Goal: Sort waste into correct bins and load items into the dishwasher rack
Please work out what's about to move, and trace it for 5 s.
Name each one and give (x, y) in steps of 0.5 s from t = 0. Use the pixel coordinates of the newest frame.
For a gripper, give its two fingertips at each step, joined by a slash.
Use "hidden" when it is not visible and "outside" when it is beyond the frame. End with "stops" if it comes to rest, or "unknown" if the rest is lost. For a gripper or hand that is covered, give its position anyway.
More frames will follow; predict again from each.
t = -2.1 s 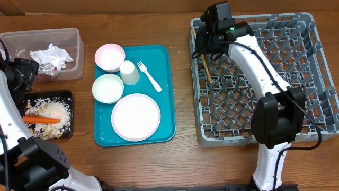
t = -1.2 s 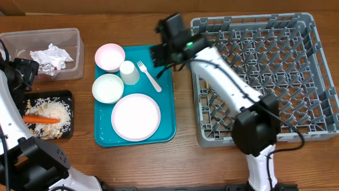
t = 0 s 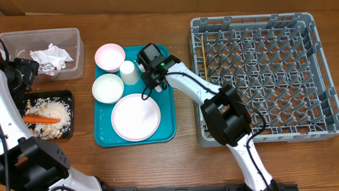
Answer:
white plastic fork: (149, 76) (158, 68) (182, 51) (212, 32) (198, 60) stops
white cup: (129, 73) (129, 73) (129, 73) (129, 73) (129, 73) (129, 73) (129, 73) (129, 73) (129, 73) (137, 67) (175, 37)
robot's right gripper: (149, 81)/(155, 77) (158, 76)/(160, 76) (189, 35)/(190, 35) (213, 36)/(213, 36) (197, 51)/(211, 49) (154, 51)/(176, 44) (118, 68)/(138, 56) (117, 73)/(136, 61) (121, 75)/(138, 64) (124, 72)/(136, 64) (154, 37)/(170, 31)

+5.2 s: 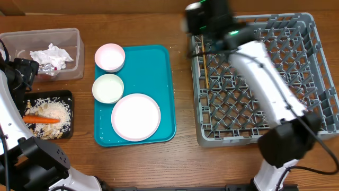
white cup: (191, 25) (249, 38) (276, 53) (278, 55) (278, 55) (278, 55) (278, 55) (278, 55) (278, 55) hidden hidden
white bowl: (108, 89) (108, 89) (108, 89) (108, 89) (108, 89) (108, 89) (109, 90) (109, 92) (125, 70) (196, 39) hidden
robot's right gripper: (192, 18)/(209, 15) (281, 23)/(299, 28) (274, 35)/(300, 43) (250, 23)/(273, 30) (137, 55)/(158, 45) (112, 85)/(129, 76) (115, 92)/(127, 86) (125, 87)/(125, 87) (135, 74)/(135, 74) (231, 31)/(231, 31) (294, 30)/(294, 30)

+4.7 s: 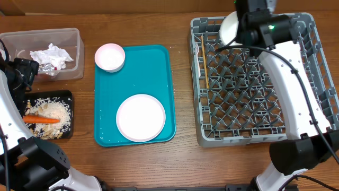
white bowl: (237, 29) hidden hidden hidden (277, 31) (264, 30) (265, 32) (252, 32) (244, 46) (240, 52) (240, 52)
robot's right gripper: (262, 33)/(262, 33) (304, 20)/(304, 20) (298, 11)/(298, 11) (288, 19)/(288, 19) (287, 29)/(287, 29) (269, 28)/(269, 28) (270, 30)/(270, 30) (248, 33)/(251, 30) (222, 54)/(239, 44) (161, 31)/(185, 22) (121, 50)/(139, 45)

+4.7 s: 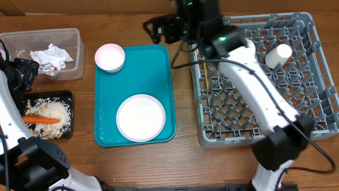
pink bowl: (110, 58) (110, 58) (110, 58) (110, 58) (110, 58) (114, 60) (125, 60) (158, 44) (226, 25) (274, 46) (313, 64)
robot's right gripper: (144, 29)/(167, 22) (113, 60)/(130, 56) (118, 57)/(134, 55) (120, 59)/(134, 57) (120, 64)/(133, 63) (126, 66)/(131, 66) (139, 61)/(139, 61) (173, 39)/(173, 39) (260, 30)/(260, 30) (321, 61)/(322, 61) (320, 73)/(320, 73)

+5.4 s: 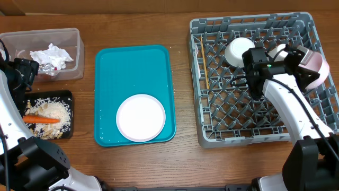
pink bowl: (313, 71) (307, 68) (297, 72) (298, 75) (303, 85) (298, 89) (298, 89) (292, 84) (271, 70) (244, 59) (234, 68)
robot's right gripper: (319, 77)/(319, 77) (311, 74)/(311, 74) (303, 77)/(303, 77) (295, 74)/(309, 80) (274, 66)/(299, 77) (283, 73)/(300, 80) (275, 79)/(288, 85) (284, 82)/(284, 82) (264, 56)/(264, 56) (240, 56)/(240, 56) (235, 63)/(235, 63)

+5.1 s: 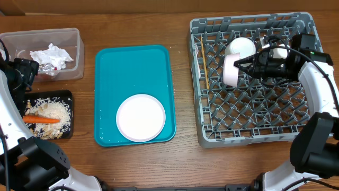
pink bowl: (231, 70) (234, 68) (244, 68) (269, 64) (271, 70) (274, 81) (275, 87) stops
robot's right gripper: (235, 65)/(235, 65) (236, 65)/(236, 65) (247, 65)/(247, 65) (276, 68)/(281, 72) (278, 69)/(280, 70) (276, 82)/(279, 84) (263, 74)/(271, 80) (177, 77)/(199, 71) (154, 89)/(174, 80) (156, 100)/(167, 96) (157, 110)/(165, 107)

